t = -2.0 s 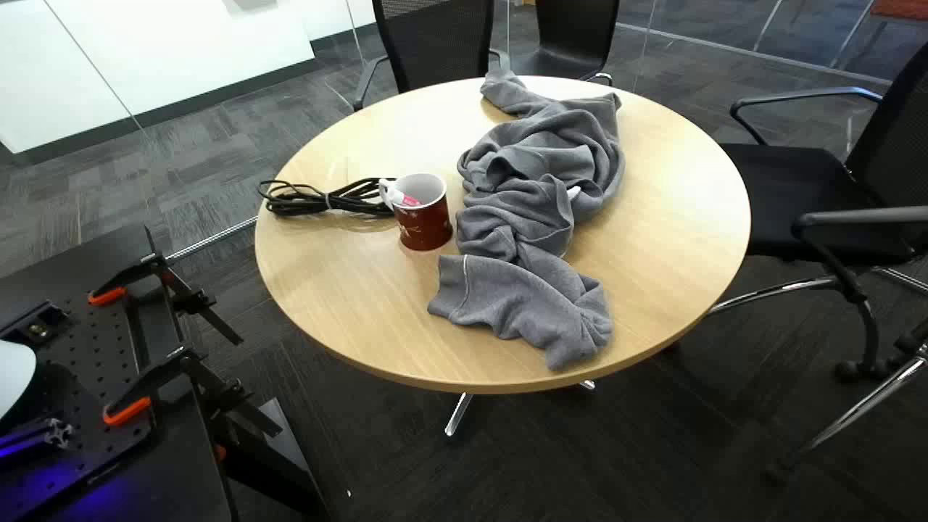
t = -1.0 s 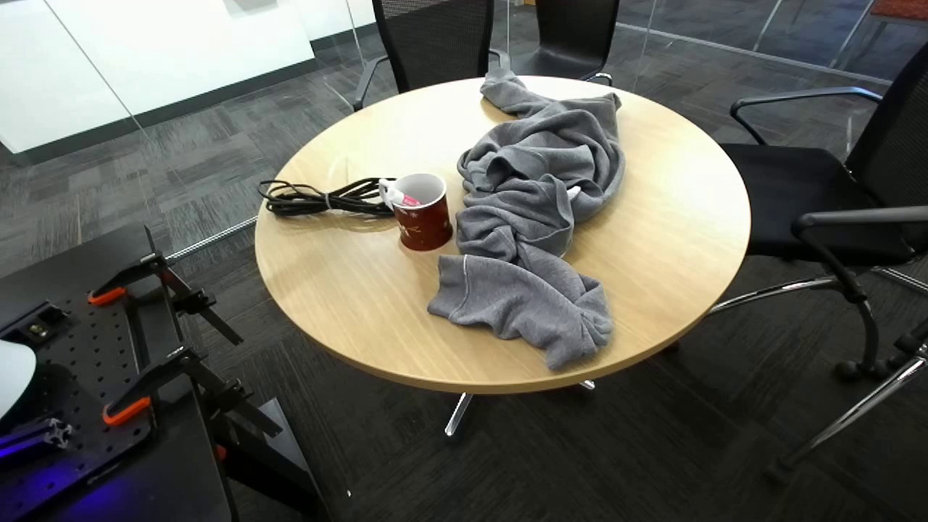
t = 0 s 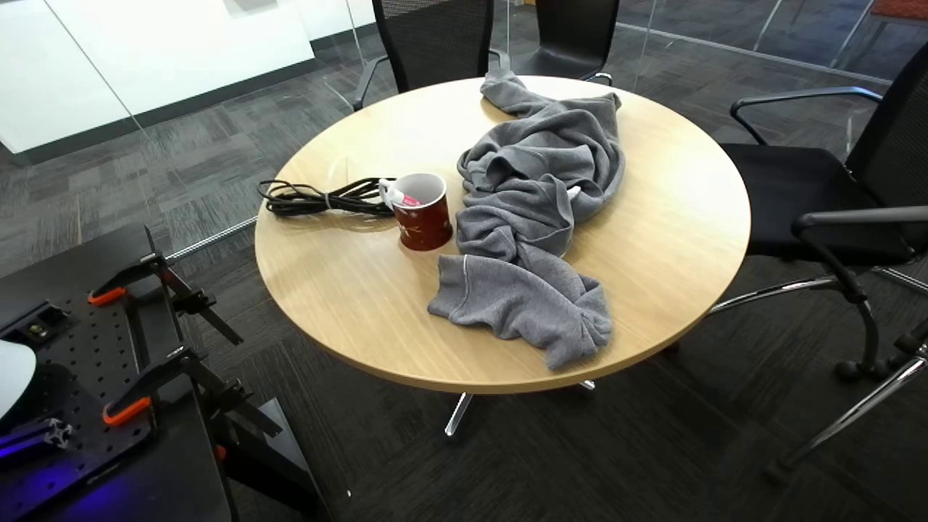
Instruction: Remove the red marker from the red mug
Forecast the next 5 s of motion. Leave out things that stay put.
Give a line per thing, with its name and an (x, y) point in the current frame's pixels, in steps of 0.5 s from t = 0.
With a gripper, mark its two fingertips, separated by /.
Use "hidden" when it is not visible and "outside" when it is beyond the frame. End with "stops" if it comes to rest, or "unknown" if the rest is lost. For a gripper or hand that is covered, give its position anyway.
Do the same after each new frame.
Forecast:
gripper: outside (314, 46)/(290, 30) (329, 126)/(308, 101) (360, 174)/(338, 147) (360, 174)/(339, 147) (380, 166)/(357, 140) (398, 180)/(378, 154) (411, 198)/(393, 174) (414, 206)/(400, 187) stops

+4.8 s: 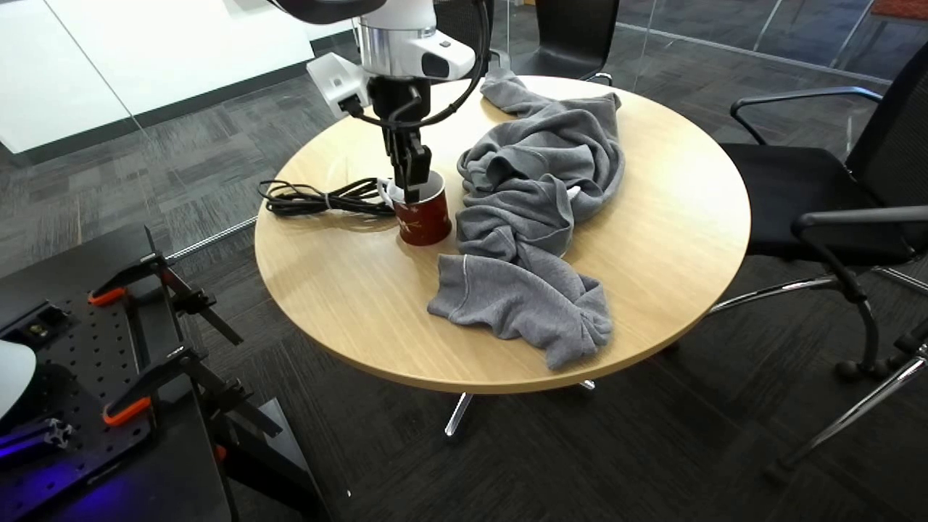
red marker: (410, 202) (410, 199) (407, 189) (399, 171) (372, 123) (349, 86) (346, 74) (353, 83) (364, 96) (379, 106) (386, 115)
gripper: (414, 202)/(404, 188) (402, 193)/(397, 187) (399, 187)/(394, 181) (383, 160)/(379, 155) (348, 105)/(344, 102) (321, 69)/(316, 68) (317, 59)/(313, 57) (331, 80)/(329, 77) (340, 82)/(338, 78) (354, 98)/(353, 93) (358, 107)/(358, 102)

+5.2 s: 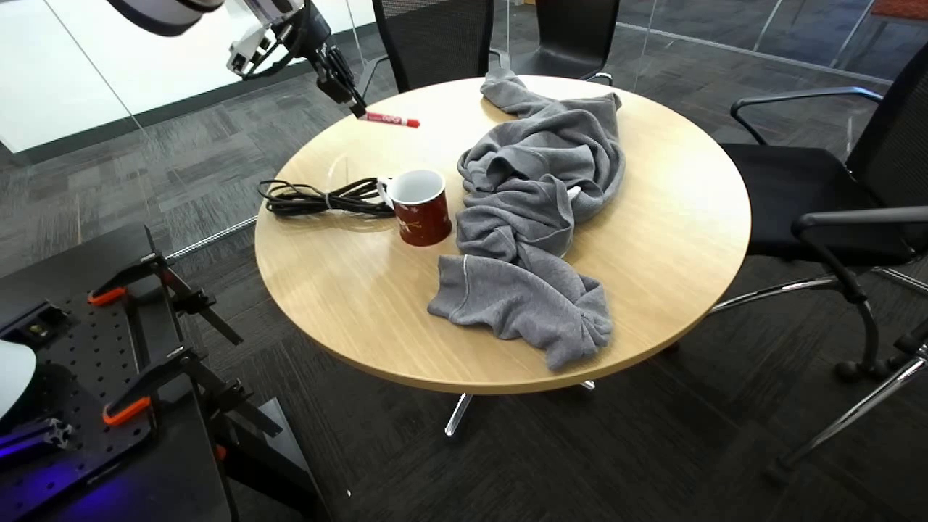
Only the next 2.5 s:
red marker: (389, 119) (395, 141) (402, 151) stops
gripper: (362, 113)/(362, 108) (370, 135)/(370, 131) (377, 150)/(377, 146) (381, 155)/(381, 147) (379, 154)/(380, 135) (377, 126)/(374, 104)

